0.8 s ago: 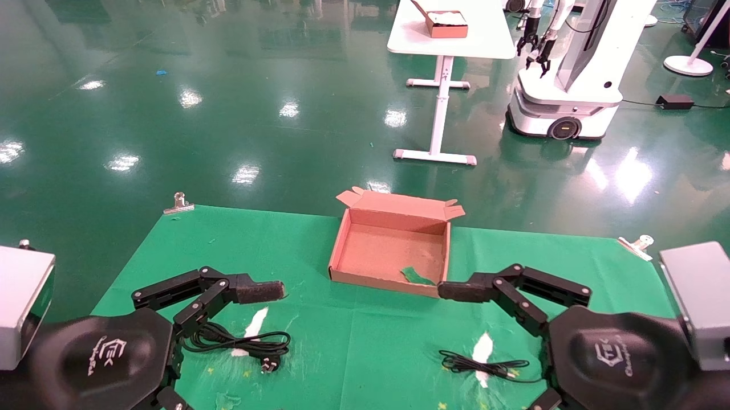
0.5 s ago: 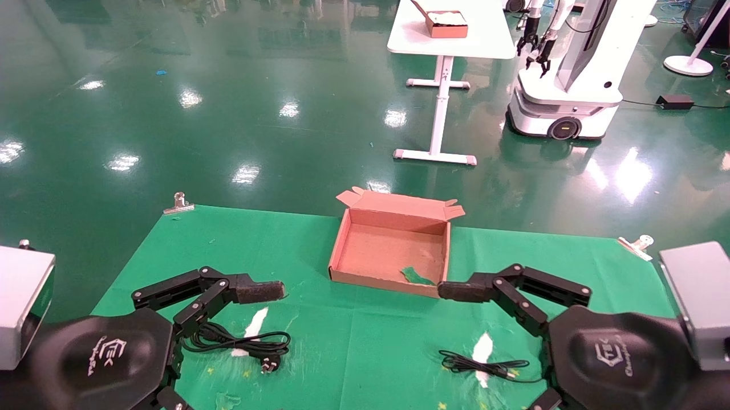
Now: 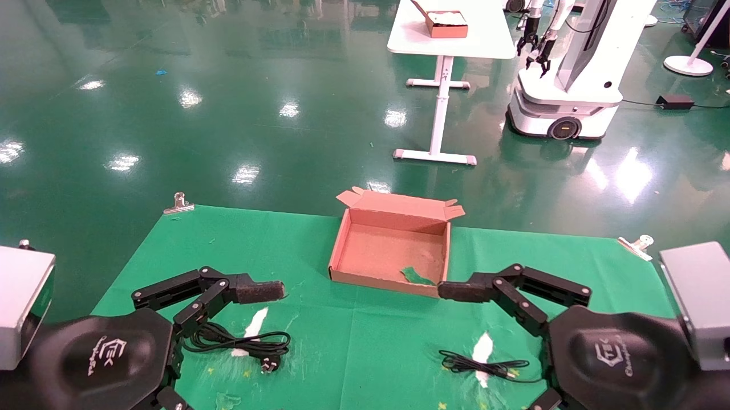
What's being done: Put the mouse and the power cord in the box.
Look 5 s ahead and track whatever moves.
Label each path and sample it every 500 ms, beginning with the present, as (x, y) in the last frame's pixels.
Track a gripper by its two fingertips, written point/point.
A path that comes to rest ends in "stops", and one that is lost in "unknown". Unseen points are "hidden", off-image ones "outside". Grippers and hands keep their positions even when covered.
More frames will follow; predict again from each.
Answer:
black wired mouse: (559, 347) (559, 347) (559, 347) (559, 347) (559, 347) (559, 347) (559, 347) (559, 347) (518, 297) (436, 252) (383, 239)
bundled black power cord: (237, 343) (237, 343) (237, 343) (237, 343) (237, 343) (238, 343) (239, 343) (236, 340) (241, 233) (269, 117) (282, 100)
robot's left gripper: (275, 407)/(274, 306) outside/(277, 335) (249, 367)/(254, 316) (228, 353)/(234, 309) (225, 357)/(231, 313) (227, 354)/(232, 315) (231, 347)/(234, 323) (228, 338)/(229, 330) (227, 254)/(226, 250) (280, 98)/(277, 95) (273, 129)/(271, 126)
robot's right gripper: (446, 390)/(452, 293) (474, 394)/(479, 317) (510, 367)/(514, 315) (495, 372)/(492, 325) (493, 373)/(490, 327) (491, 370)/(488, 330) (488, 361)/(486, 339) (487, 349)/(486, 342) (507, 259)/(507, 256) (421, 183)/(422, 180) (392, 241)/(393, 238)

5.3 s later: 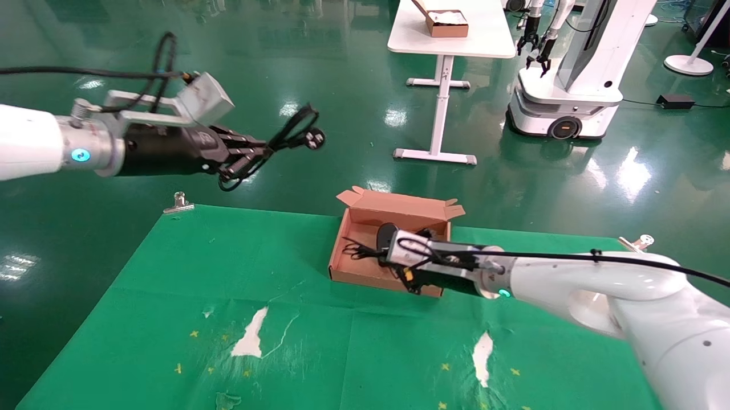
bundled black power cord: (269, 147) (358, 186) (403, 228) (406, 236) (394, 229) (388, 261) stops
robot's left gripper: (275, 154)/(273, 151) (343, 189)/(342, 185) (395, 247)/(394, 243) (385, 223)/(384, 219) (385, 218)/(385, 210) (386, 270)/(380, 249) (388, 313)/(372, 275) (366, 333)/(348, 280) (304, 378)/(296, 293) outside/(269, 308) (272, 409)/(272, 306)
robot's right gripper: (397, 244)/(398, 241) (478, 182)/(485, 171) (598, 109)/(619, 71) (617, 112)/(647, 53) (511, 115)/(535, 57) (466, 146)/(490, 90) (450, 189)/(474, 133) (440, 245)/(462, 182) (440, 331)/(453, 250) (447, 406)/(451, 303) (446, 397)/(451, 297)

